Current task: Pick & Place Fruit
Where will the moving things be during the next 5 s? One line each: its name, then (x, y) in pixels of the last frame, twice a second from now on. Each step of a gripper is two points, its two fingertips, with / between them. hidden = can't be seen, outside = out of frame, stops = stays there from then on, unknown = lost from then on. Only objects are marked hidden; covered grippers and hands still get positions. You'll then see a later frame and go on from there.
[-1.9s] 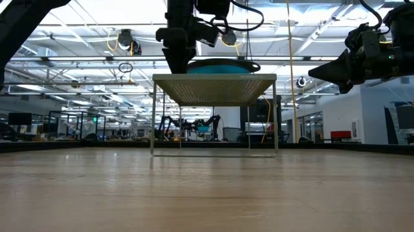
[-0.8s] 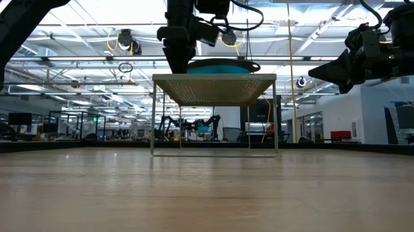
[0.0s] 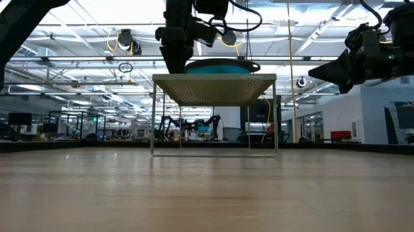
robot's left gripper: (174, 84)/(171, 83) (180, 73)/(177, 73) (188, 45)/(190, 42) (188, 39)/(189, 38) (188, 31)/(188, 31) outside outside outside outside (194, 1)/(194, 0) (166, 3)/(166, 2)

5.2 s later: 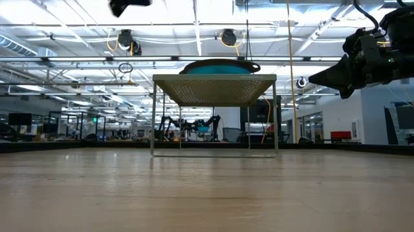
robot's left gripper: (154, 2)/(154, 2) (123, 21)/(122, 21) (104, 37)/(104, 36) (95, 49)/(94, 48) (95, 62)/(95, 62) (96, 63)/(95, 63) (95, 63)/(95, 62) (96, 58)/(96, 57) (99, 65)/(99, 64) (98, 68)/(98, 67) (99, 71)/(98, 71)
robot's right gripper: (311, 79)/(311, 79) (311, 80)/(311, 80) (311, 80)/(311, 80) (311, 80)/(311, 80) (312, 74)/(312, 74) (311, 85)/(311, 85) (308, 73)/(308, 73) (309, 68)/(309, 68) (314, 65)/(314, 65) (316, 72)/(316, 72) (316, 72)/(316, 72)

